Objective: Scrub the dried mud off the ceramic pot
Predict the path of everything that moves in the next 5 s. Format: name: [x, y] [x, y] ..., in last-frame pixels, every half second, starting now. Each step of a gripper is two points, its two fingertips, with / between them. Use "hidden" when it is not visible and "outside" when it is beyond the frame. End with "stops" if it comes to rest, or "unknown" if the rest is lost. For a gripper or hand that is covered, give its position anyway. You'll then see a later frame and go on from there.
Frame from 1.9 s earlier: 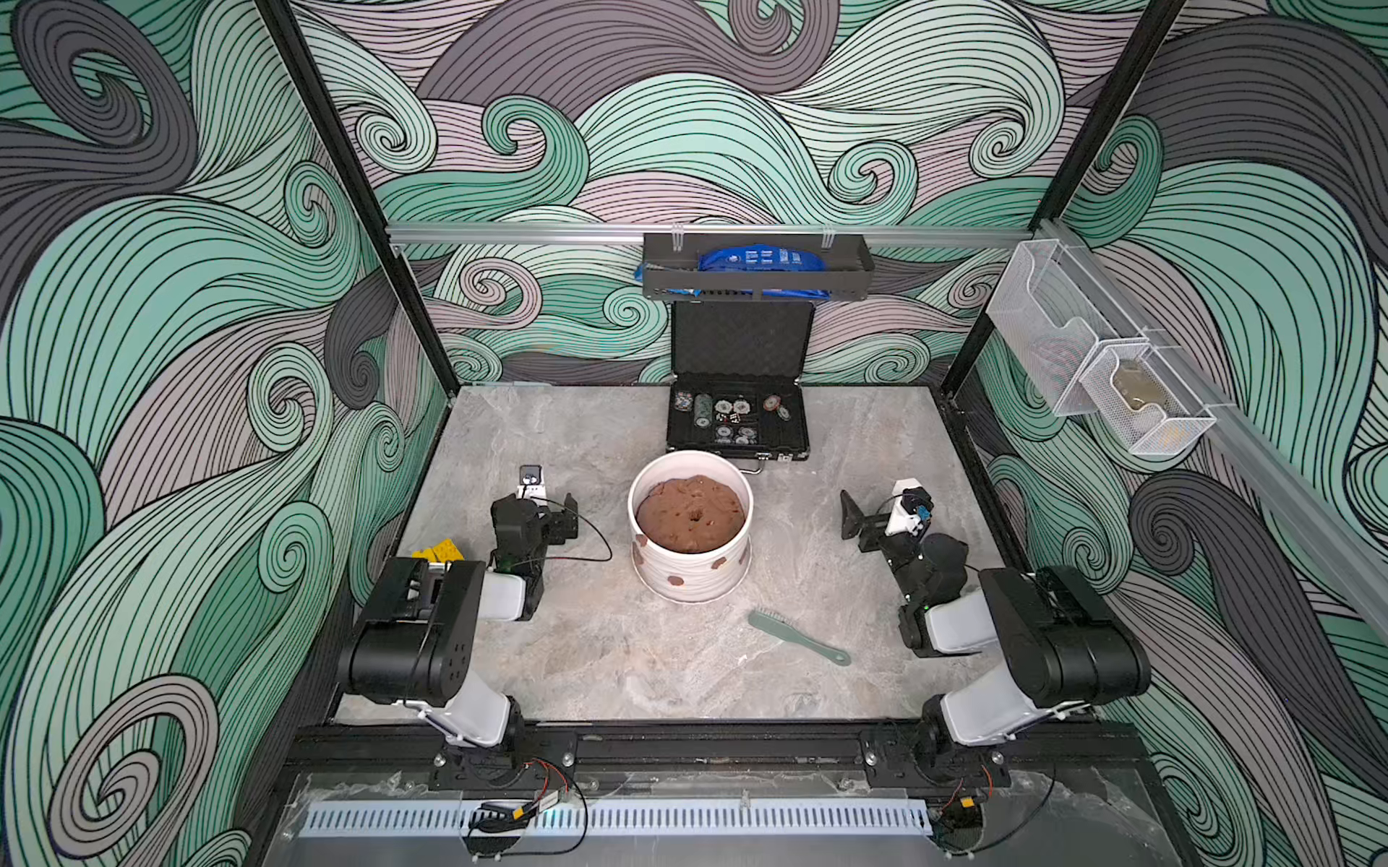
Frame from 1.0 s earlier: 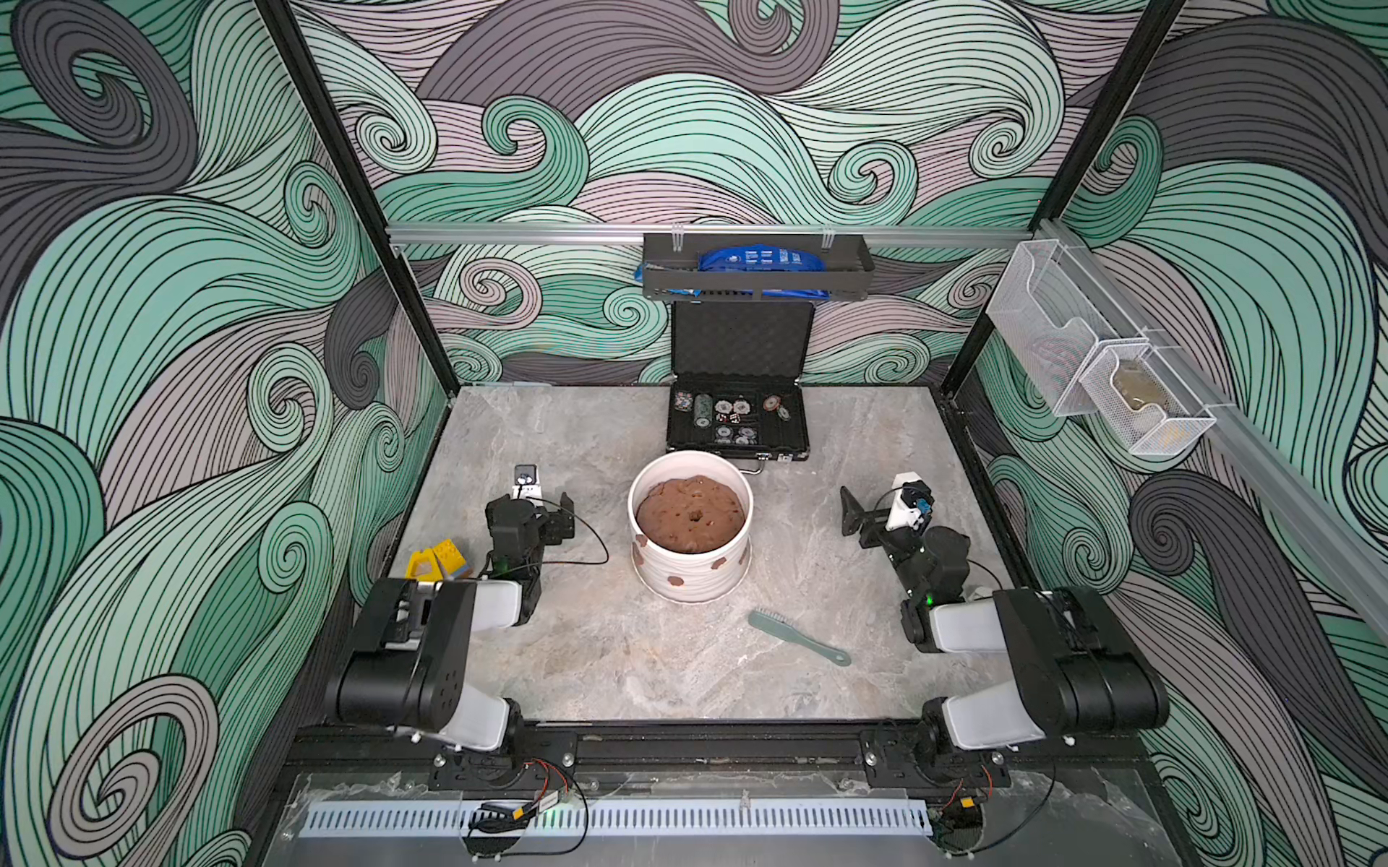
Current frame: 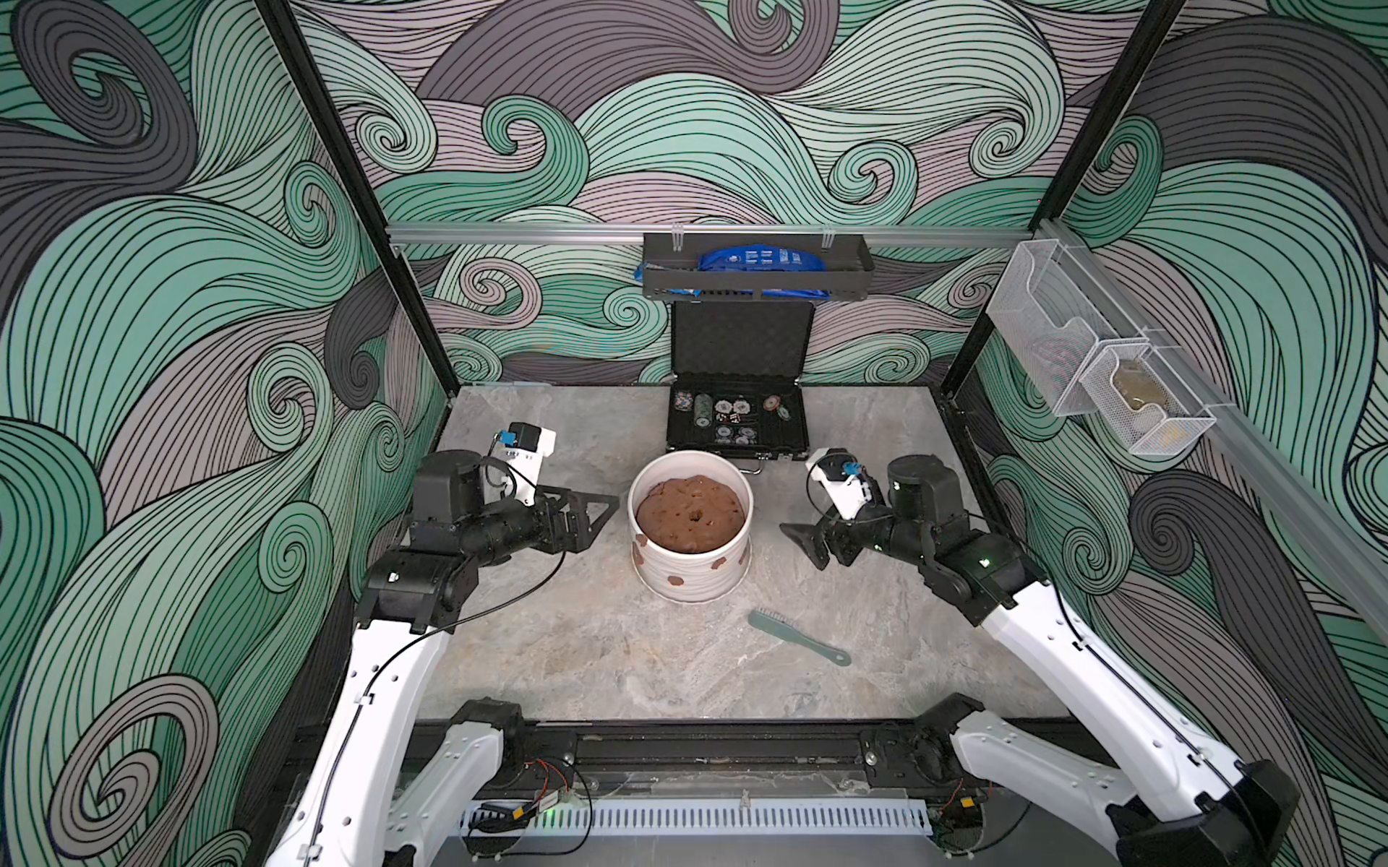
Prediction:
green scrub brush: [798, 635] [798, 635] [798, 635] [798, 635] [797, 635] [796, 635] [785, 600] [756, 559] [735, 536] [720, 527] [711, 527]
robot's left gripper: [573, 494]/[617, 502] [624, 538]/[660, 559] [645, 575]/[680, 598] [650, 578]/[688, 600] [651, 575]/[690, 597] [650, 572]/[689, 597] [646, 564]/[685, 594] [649, 547]/[687, 563] [654, 522]/[687, 514] [676, 517]/[703, 506] [678, 512]/[695, 506]
robot's right gripper: [784, 526]/[820, 483] [807, 638]/[820, 582] [813, 663]/[818, 616] [812, 659]/[814, 628] [814, 662]/[815, 639] [811, 651]/[812, 648] [790, 613]/[790, 610] [779, 596]/[780, 593] [734, 551]/[734, 548] [715, 552]/[716, 549] [706, 549]/[707, 547]

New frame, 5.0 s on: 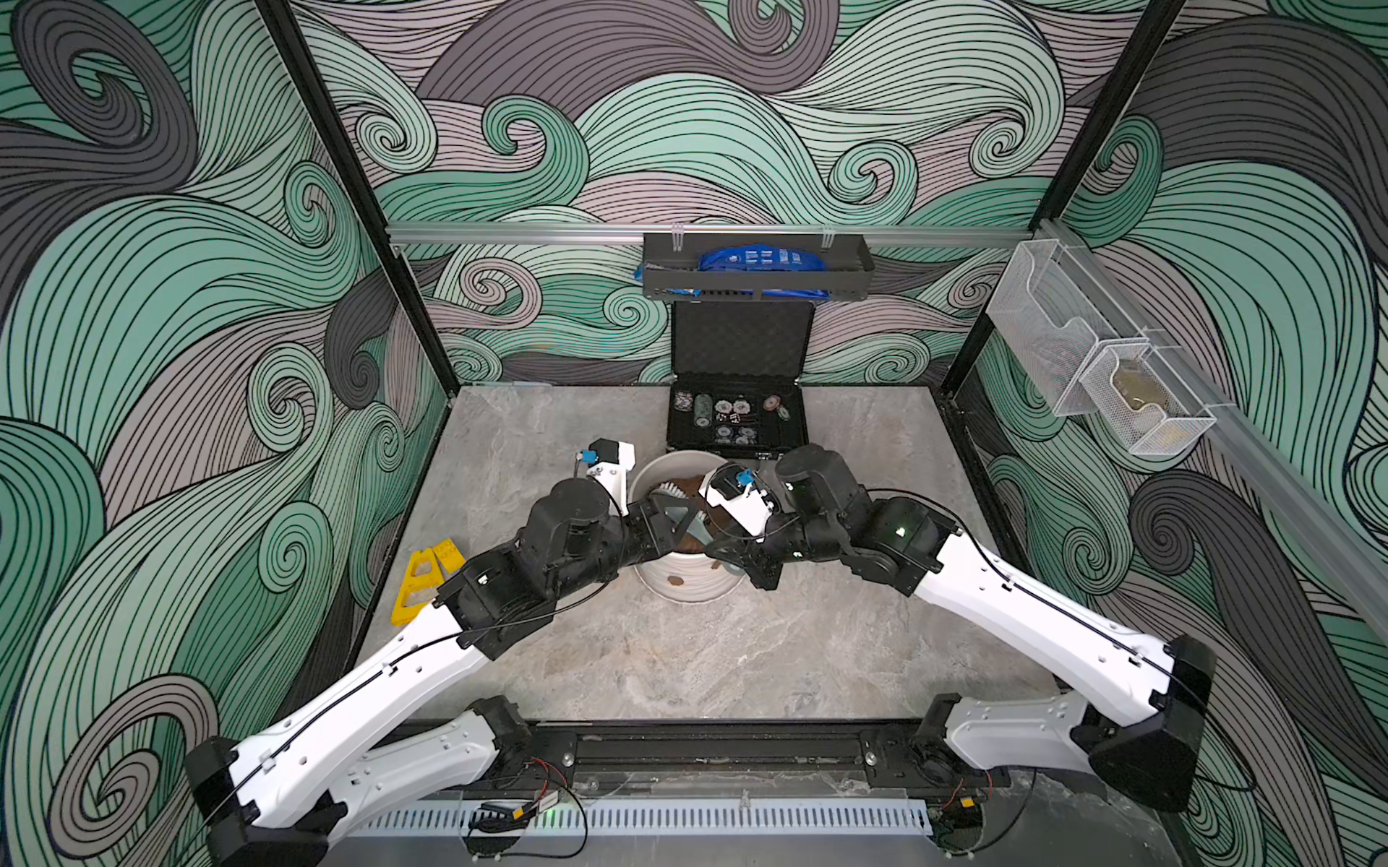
green scrub brush: [711, 527] [709, 527] [711, 524] [713, 521] [714, 520] [720, 519] [708, 552] [696, 584] [697, 593] stops
robot's left gripper: [678, 512]/[695, 506] [677, 510]/[694, 503] [673, 497]/[686, 487] [677, 499]/[689, 487] [678, 499]/[690, 487] [638, 495]/[672, 487] [599, 493]/[637, 493] [606, 494]/[634, 494] [619, 502]/[638, 502] stops
robot's right gripper: [706, 549]/[707, 547] [707, 552]/[712, 540] [712, 548]/[719, 530] [706, 534]/[710, 522] [705, 531]/[706, 528] [733, 527]/[734, 524] [724, 575]/[725, 572] [710, 606]/[711, 602] stops

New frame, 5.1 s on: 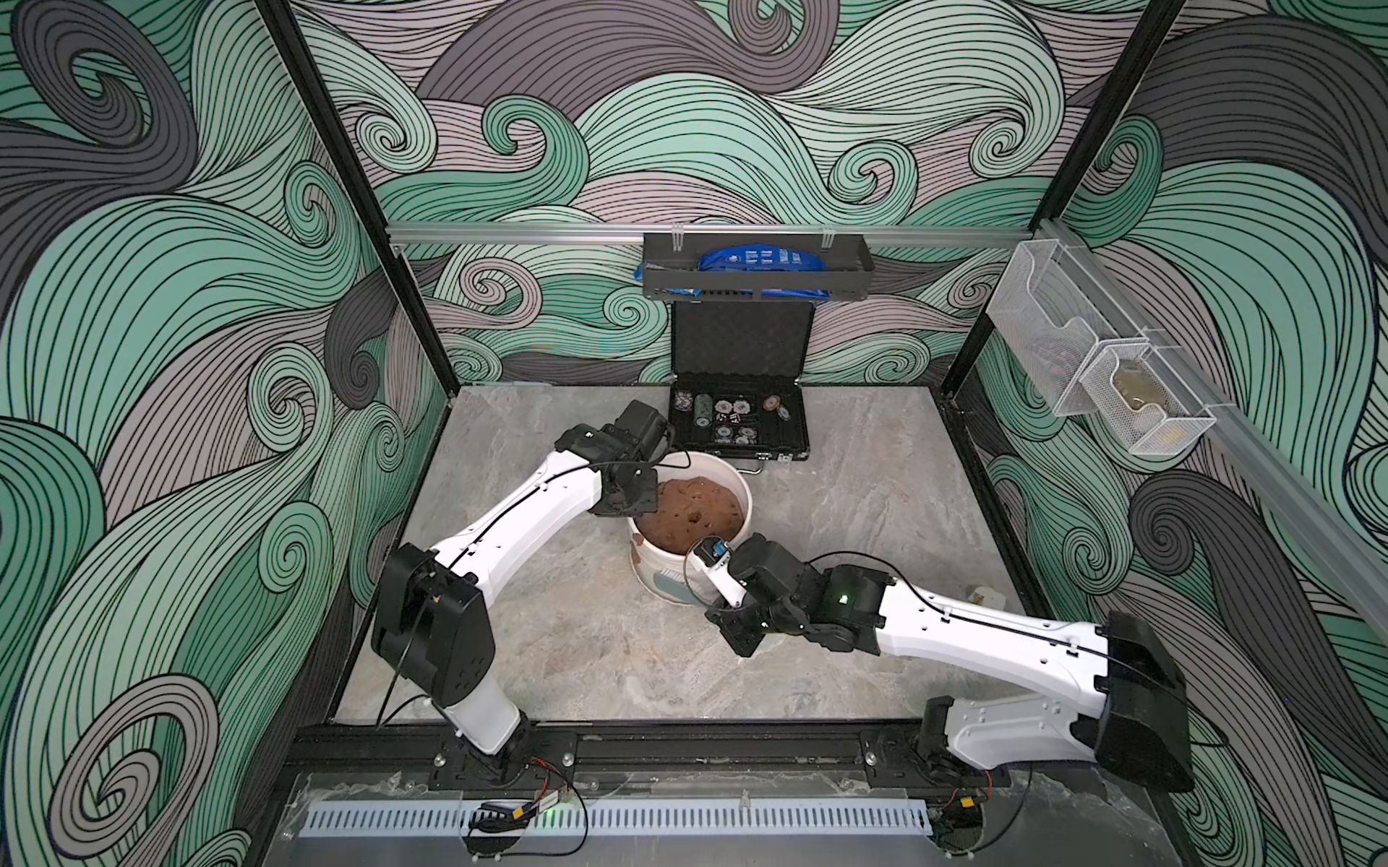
green scrub brush: [698, 596] [707, 612] [711, 620] [705, 600] [696, 609] [696, 604] [707, 591] [718, 577] [729, 572] [733, 574] [725, 584]
robot's left gripper: [627, 505]/[634, 505] [627, 505]/[634, 505] [626, 505]/[633, 505] [626, 504]/[633, 504] [628, 496]/[635, 497] [639, 485]/[646, 488] [638, 469]/[655, 478] [593, 472]/[639, 475] [618, 534]/[662, 524] [633, 554]/[660, 544] [642, 553]/[656, 547]
robot's right gripper: [709, 615]/[711, 613] [706, 621]/[708, 619] [720, 636]/[722, 634] [719, 611]/[721, 608] [710, 627]/[711, 623] [713, 626]/[713, 622] [716, 624]/[717, 621] [736, 596]/[737, 593] [747, 590]/[748, 587] [751, 592]/[752, 589] [750, 606]/[750, 602]

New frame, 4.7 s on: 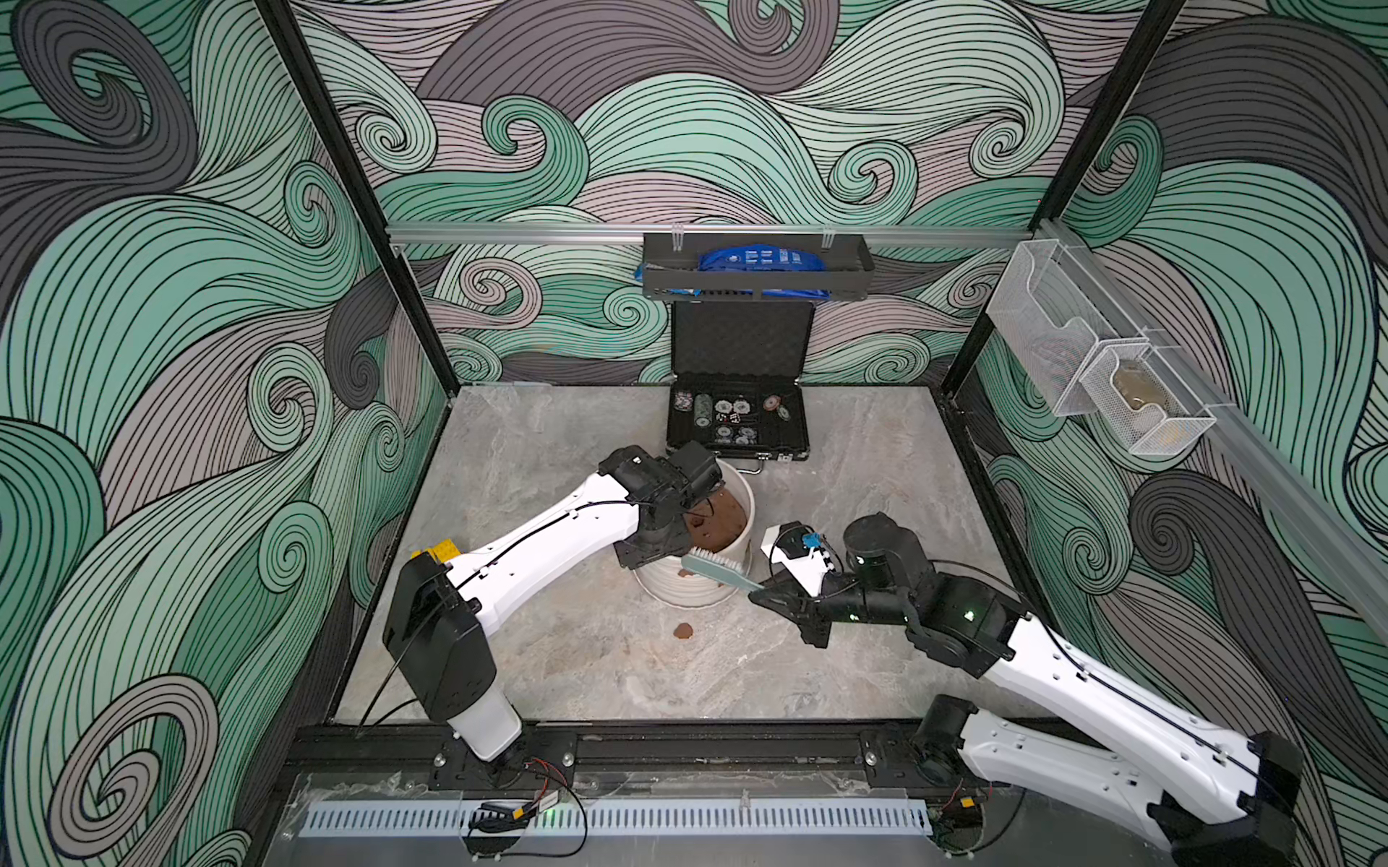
green scrub brush: [733, 577] [720, 588] [707, 600] [705, 610] [709, 613] [707, 600] [711, 604] [715, 609] [719, 612] stops
dried mud patch: [685, 572] hidden hidden hidden [679, 590] hidden hidden hidden [631, 767] stops
robot's left gripper: [637, 556]/[660, 547] [640, 550]/[651, 545] [637, 547]/[646, 544] [637, 547]/[646, 543] [637, 546]/[645, 543] [637, 538]/[645, 536] [641, 523]/[648, 522] [642, 522]/[650, 521] stops
robot's right gripper: [751, 597]/[752, 593] [747, 606]/[748, 603] [724, 622]/[726, 619] [715, 620]/[717, 618] [722, 642]/[724, 639] [719, 619]/[721, 616] [732, 618]/[733, 616] [736, 625]/[737, 622] [732, 625]/[733, 622] [742, 627]/[743, 624] [733, 621]/[734, 618]

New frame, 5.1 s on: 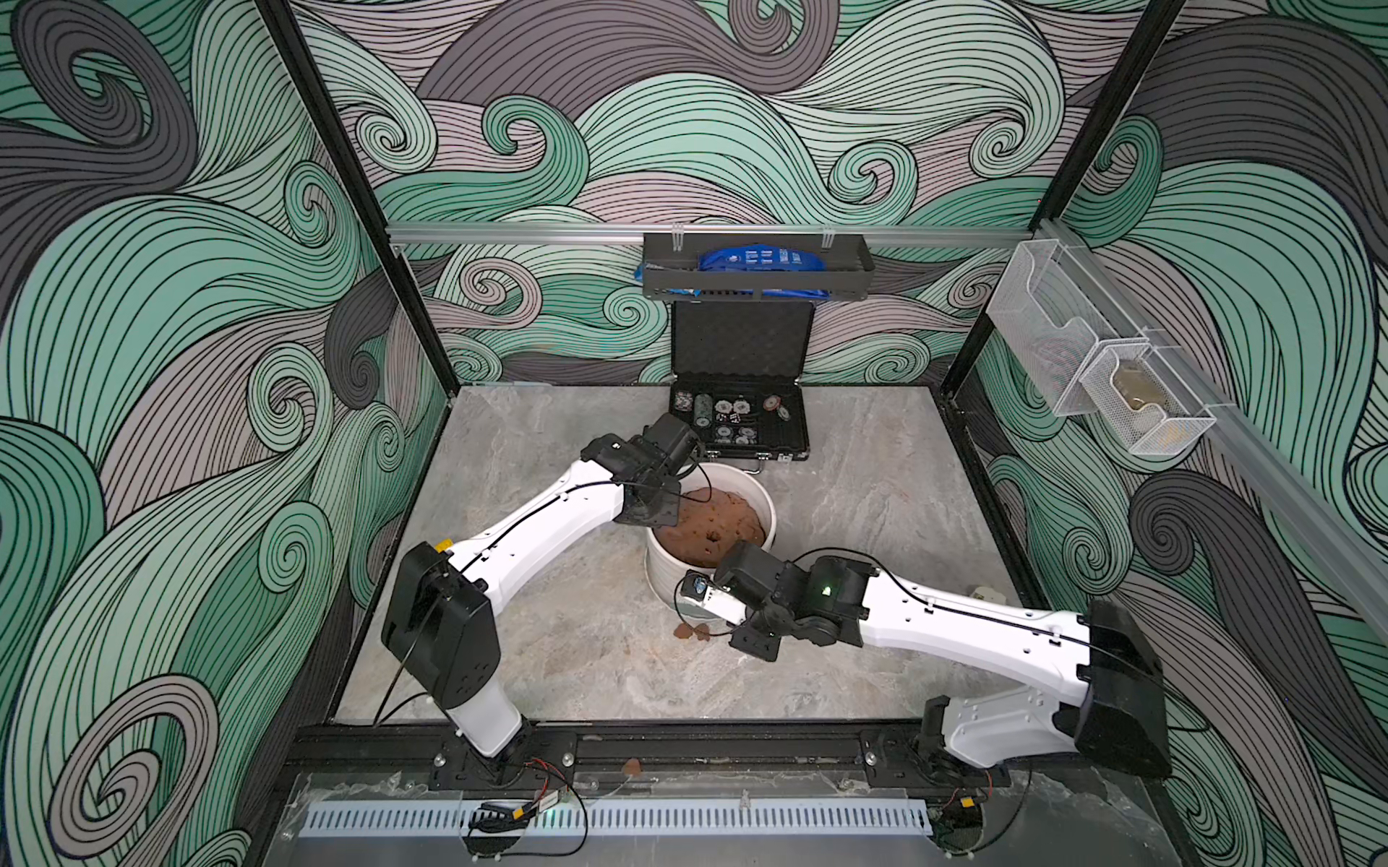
robot's left gripper: [647, 513]/[655, 514] [647, 504]/[654, 507] [652, 493]/[661, 497] [641, 484]/[674, 496] [625, 528]/[666, 523] [638, 546]/[666, 539] [646, 548]/[656, 545] [645, 544]/[653, 543] [645, 544]/[652, 542] [643, 538]/[651, 537] [652, 520]/[659, 520]
robot's right gripper: [732, 620]/[733, 617] [732, 627]/[732, 624] [731, 631]/[731, 627] [735, 628]/[736, 624] [739, 620]/[739, 616] [743, 621]/[744, 618] [745, 617]/[746, 614] [744, 623]/[745, 620] [735, 630]/[737, 627] [742, 650]/[744, 647] [730, 626]/[731, 622]

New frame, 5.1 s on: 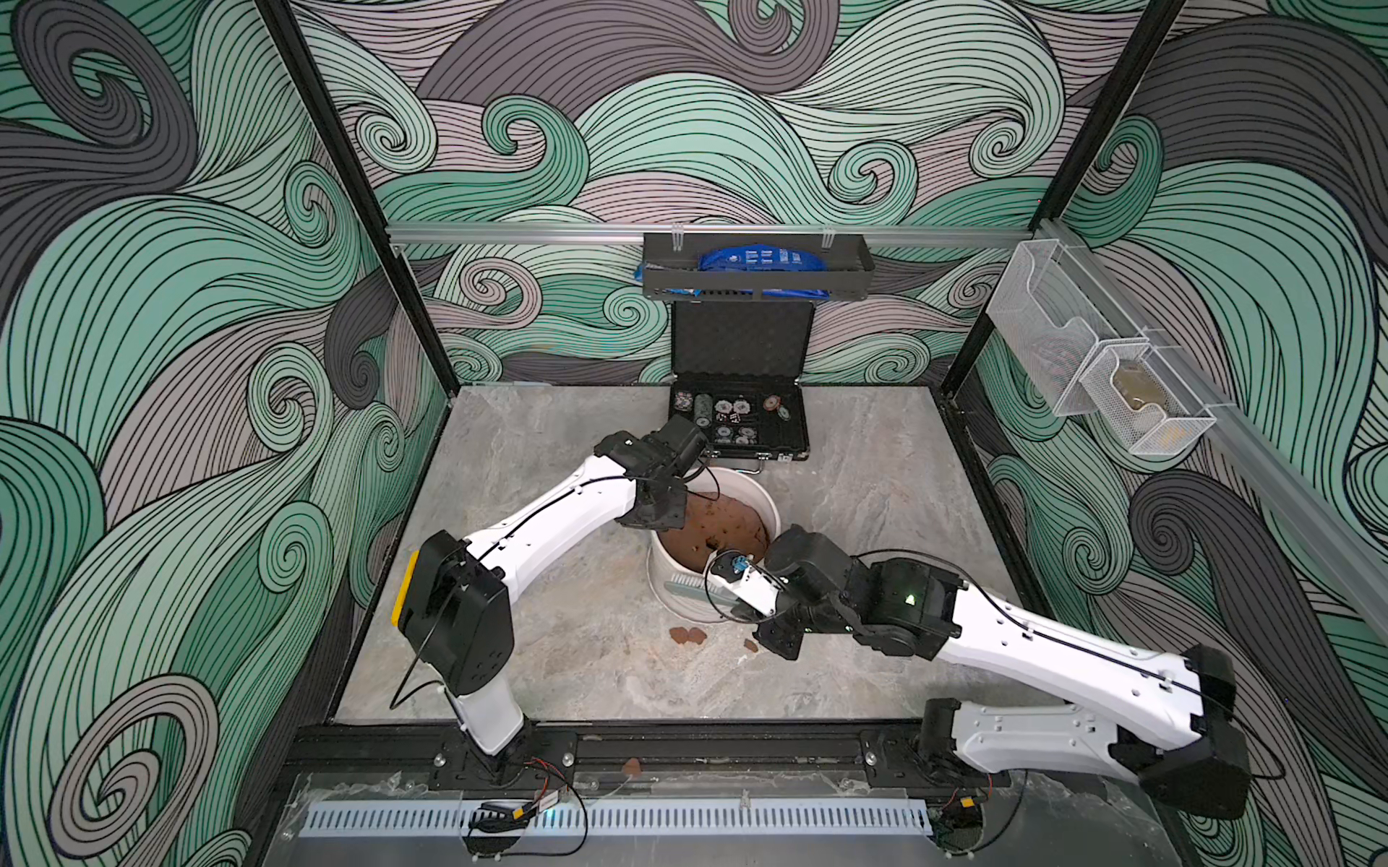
green scrub brush: [718, 596] [721, 601] [725, 605] [734, 607] [743, 605] [743, 603] [739, 603] [736, 603] [742, 597] [750, 590] [752, 588]
robot's left gripper: [652, 518]/[659, 519] [650, 514]/[657, 515] [650, 510]/[657, 511] [652, 504]/[659, 506] [653, 502]/[659, 504] [654, 500]/[661, 502] [655, 499]/[662, 501] [659, 485]/[672, 491] [635, 486]/[674, 488] [640, 542]/[672, 535] [649, 543]/[658, 541]
robot's right gripper: [734, 612]/[736, 609] [736, 610]/[737, 607] [742, 612]/[743, 609] [750, 618]/[751, 615] [760, 614]/[761, 611] [769, 616]/[770, 613] [771, 621]/[771, 617] [755, 617]/[756, 613] [764, 604]/[765, 601] stops

